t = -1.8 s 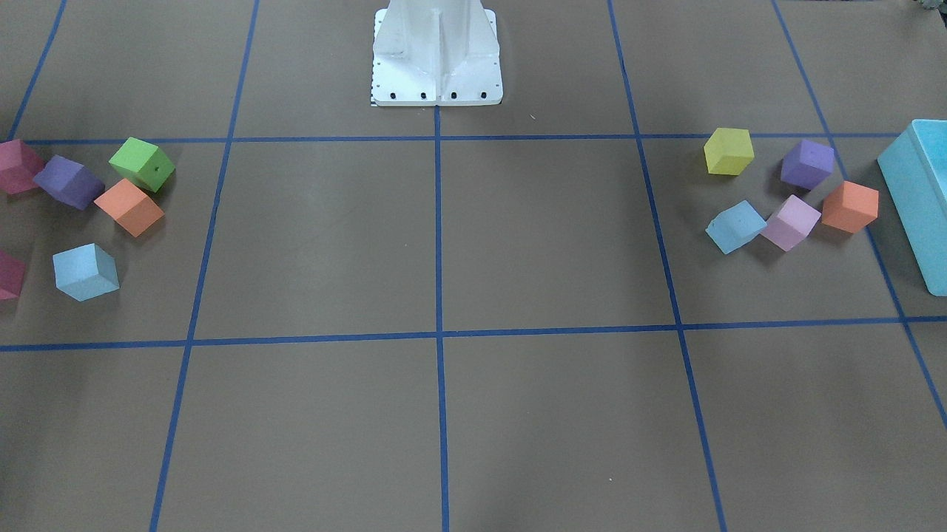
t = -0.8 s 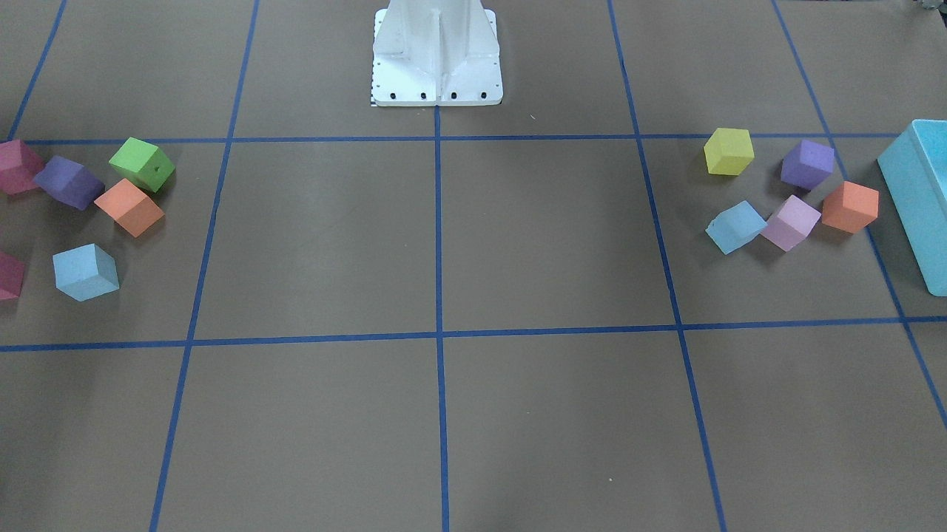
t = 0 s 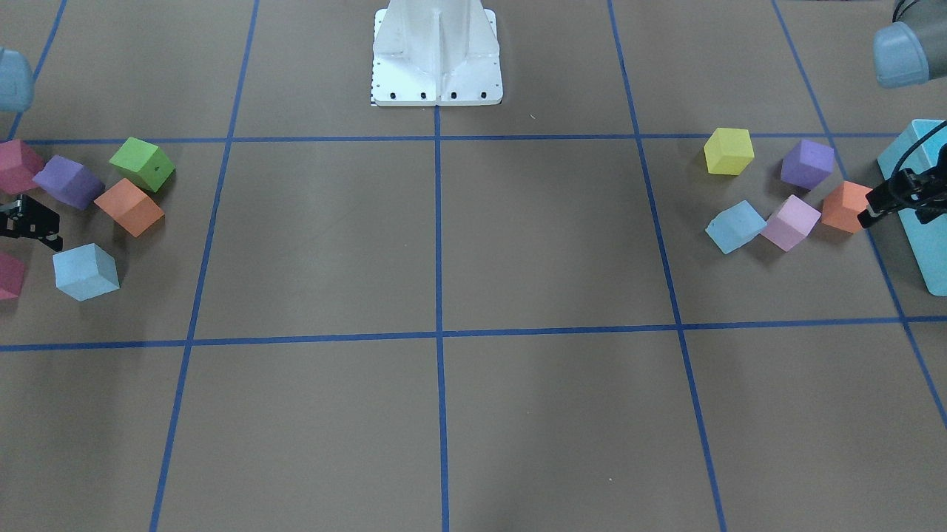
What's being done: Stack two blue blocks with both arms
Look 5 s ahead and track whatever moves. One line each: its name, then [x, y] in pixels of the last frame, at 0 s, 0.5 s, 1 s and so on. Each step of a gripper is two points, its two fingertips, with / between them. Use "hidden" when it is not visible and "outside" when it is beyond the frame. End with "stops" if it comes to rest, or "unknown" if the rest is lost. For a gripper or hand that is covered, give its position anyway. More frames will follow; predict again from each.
light blue block: [86, 272] [86, 272] [86, 272] [86, 272] [86, 272] [87, 272] [88, 273] [103, 268] [144, 253] [198, 235] [271, 214]
robot's left gripper: [920, 220]/[865, 223] [908, 220]/[854, 223] [908, 220]/[854, 222] [909, 219]/[855, 222] [908, 220]/[854, 222] [909, 220]/[855, 223] [908, 220]/[854, 223] [906, 220]/[852, 222] [881, 217]/[832, 221] [846, 216]/[802, 227] [816, 215]/[774, 231]
robot's right gripper: [58, 246]/outside [82, 265]/[20, 279] [104, 264]/[44, 279] [111, 264]/[52, 279] [111, 264]/[52, 280] [108, 265]/[51, 282] [112, 271]/[63, 286] [116, 271]/[80, 284] [145, 252]/[106, 264] [242, 233]/[204, 241] [326, 211]/[290, 217]

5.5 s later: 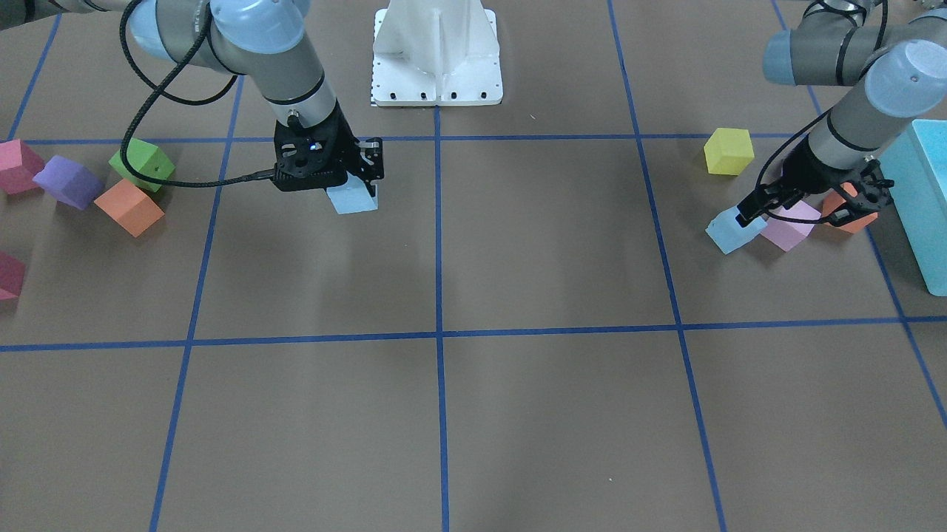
light blue block: [351, 191] [387, 181] [398, 192] [407, 205] [416, 218] [427, 229] [438, 240] stops
light blue block: [735, 226] [735, 226] [735, 226] [735, 226] [735, 226] [732, 227] [727, 229] [717, 224] [678, 232] [632, 243] [581, 251]
robot's left gripper: [783, 207]/[741, 222] [770, 201]/[730, 216] [763, 204]/[723, 219] [758, 214]/[718, 229] [756, 219]/[717, 232] [750, 227]/[716, 239] [742, 230]/[715, 239] [731, 223]/[705, 231] [703, 220]/[675, 230] [650, 233]/[617, 240] [601, 255]/[566, 253]
robot's right gripper: [372, 193]/[338, 197] [407, 184]/[373, 187] [419, 195]/[385, 197] [421, 212]/[388, 214] [430, 222]/[397, 225] [444, 233]/[411, 235] [453, 248]/[420, 250] [455, 249]/[418, 251] [459, 251]/[407, 254] [422, 272]/[366, 275] [335, 309]/[275, 315]

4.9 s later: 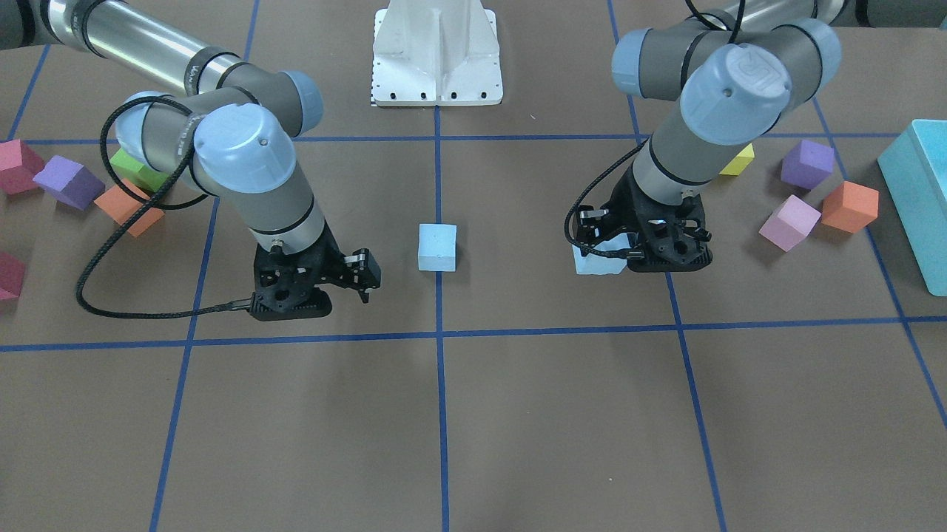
light blue block: [599, 251] [538, 250] [480, 248] [462, 240] [444, 232] stops
robot's left gripper: [619, 250]/[585, 250] [557, 260]/[522, 258] [500, 248]/[466, 248] [473, 239]/[439, 238] [461, 230]/[429, 230] [457, 229]/[425, 229] [455, 232]/[423, 231] [458, 235]/[420, 234] [469, 235]/[414, 233] [508, 237]/[450, 232] [645, 252]/[578, 241]
robot's right gripper: [364, 298]/[305, 303] [282, 324]/[219, 331] [271, 325]/[208, 333] [269, 326]/[206, 333] [269, 326]/[206, 333] [269, 326]/[206, 334] [269, 326]/[206, 334] [269, 326]/[205, 334] [269, 326]/[205, 334] [234, 313]/[169, 324] [124, 300]/[51, 310]

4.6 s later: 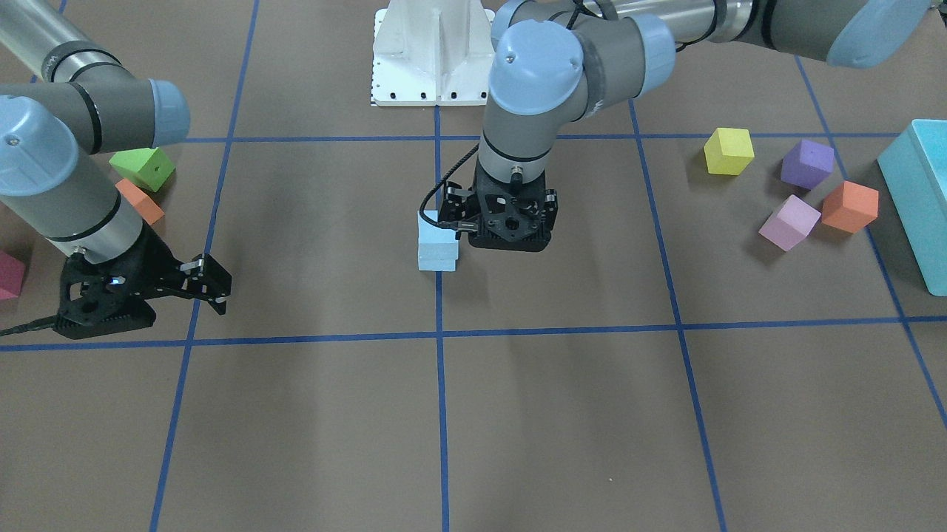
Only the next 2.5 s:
robot's left gripper: [520, 238]/[461, 233] [678, 257]/[609, 244] [903, 272]/[826, 251] outside outside outside
robot's right gripper: [221, 310]/[155, 321] [102, 297]/[29, 306] outside outside outside outside

